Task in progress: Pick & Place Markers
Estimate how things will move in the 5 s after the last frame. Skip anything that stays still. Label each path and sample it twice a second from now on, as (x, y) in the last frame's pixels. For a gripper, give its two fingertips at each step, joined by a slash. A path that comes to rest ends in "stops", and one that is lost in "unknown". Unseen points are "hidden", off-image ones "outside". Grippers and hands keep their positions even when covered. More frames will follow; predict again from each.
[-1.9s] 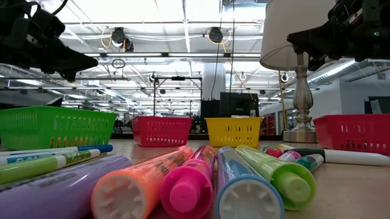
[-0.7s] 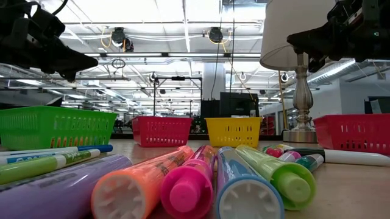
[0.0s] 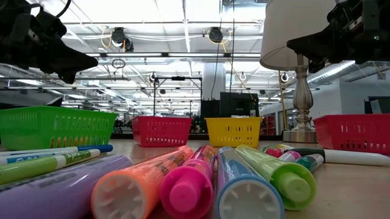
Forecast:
robot's left gripper: (97, 63)/(96, 62) (97, 58)/(96, 56) (97, 64)/(96, 63) (98, 47)/(97, 45) (98, 48)/(97, 46) (97, 46)/(96, 45) (97, 42)/(95, 40) (97, 42)/(95, 41) (97, 44)/(95, 42) (97, 45)/(95, 44) (98, 50)/(97, 48)
robot's right gripper: (290, 53)/(290, 53) (291, 46)/(291, 46) (290, 47)/(290, 47) (290, 47)/(290, 47) (288, 52)/(288, 52) (288, 53)/(288, 53) (288, 53)/(288, 53) (288, 53)/(288, 53) (288, 54)/(288, 54) (288, 56)/(288, 56) (288, 42)/(288, 42)

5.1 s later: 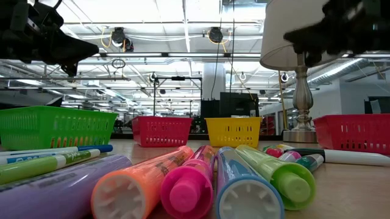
white marker with green cap: (334, 152) (334, 152) (334, 152) (335, 152) (336, 152) (338, 152) (343, 151) (347, 150) (346, 90) (358, 77) (364, 91)
robot's right gripper: (285, 34)/(285, 34) (275, 25)/(275, 25) (304, 94)/(304, 94) (327, 147)/(318, 144) (318, 146)/(310, 142) (336, 173)/(328, 166) (343, 178)/(335, 173) (340, 163)/(337, 162) (323, 70)/(321, 71) (358, 84)/(356, 84) (363, 99)/(361, 99)

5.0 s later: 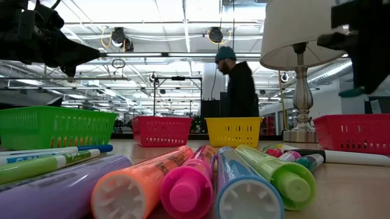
robot's right gripper: (363, 99)/(361, 99) (366, 128)/(363, 128) (364, 130)/(355, 127) (322, 38)/(319, 39) outside (322, 10)/(322, 10) (325, 17)/(325, 18) (322, 27)/(322, 27) stops

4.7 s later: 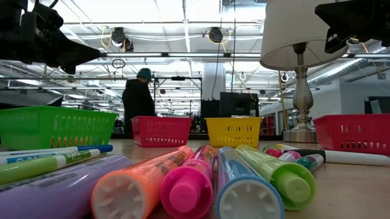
robot's left gripper: (100, 54)/(100, 53) (100, 53)/(99, 51) (100, 56)/(100, 54) (108, 83)/(108, 82) (119, 78)/(119, 76) (127, 55)/(126, 52) (143, 12)/(139, 6) outside outside outside (146, 66)/outside
robot's right gripper: (320, 26)/(320, 26) (320, 26)/(320, 26) (321, 23)/(321, 23) (321, 17)/(321, 17) (321, 18)/(321, 18) (322, 15)/(322, 15) (323, 7)/(323, 7) (329, 6)/(329, 6) (328, 8)/(328, 8) (328, 11)/(328, 11) (327, 15)/(327, 15)

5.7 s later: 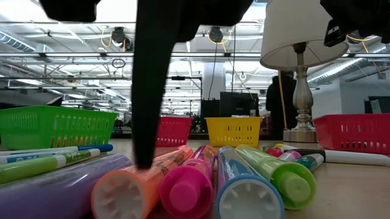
purple highlighter: (58, 190) (48, 189) (38, 188) (24, 166) (11, 134) hidden (93, 1) (92, 33) (86, 60) (77, 72) (80, 58)
robot's left gripper: (136, 163)/outside (82, 202)/outside outside outside (12, 50)/outside outside outside (104, 31)/(101, 29) (88, 75)/(85, 74) (87, 72)/(83, 71) (91, 60)/(88, 59)
robot's right gripper: (326, 18)/(326, 18) (326, 19)/(326, 19) (326, 19)/(326, 19) (326, 19)/(326, 19) (326, 19)/(326, 19) (326, 17)/(326, 17) (326, 16)/(326, 16) (326, 16)/(326, 16) (326, 17)/(326, 17) (320, 26)/(320, 26) (319, 28)/(319, 28)

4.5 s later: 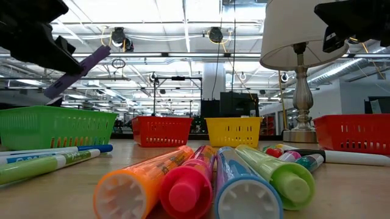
purple highlighter: (77, 72) (80, 58) (68, 73) (58, 90) (51, 103) hidden hidden hidden hidden hidden hidden
robot's left gripper: (87, 72)/(83, 71) (91, 60)/(88, 59) (72, 74)/(68, 75) (64, 104)/(58, 106) (66, 110)/(58, 113) (79, 85)/(65, 87) (79, 3)/(78, 3) (85, 12)/(84, 12) (81, 26)/(81, 26) (79, 34)/(79, 34) (79, 45)/(77, 45)

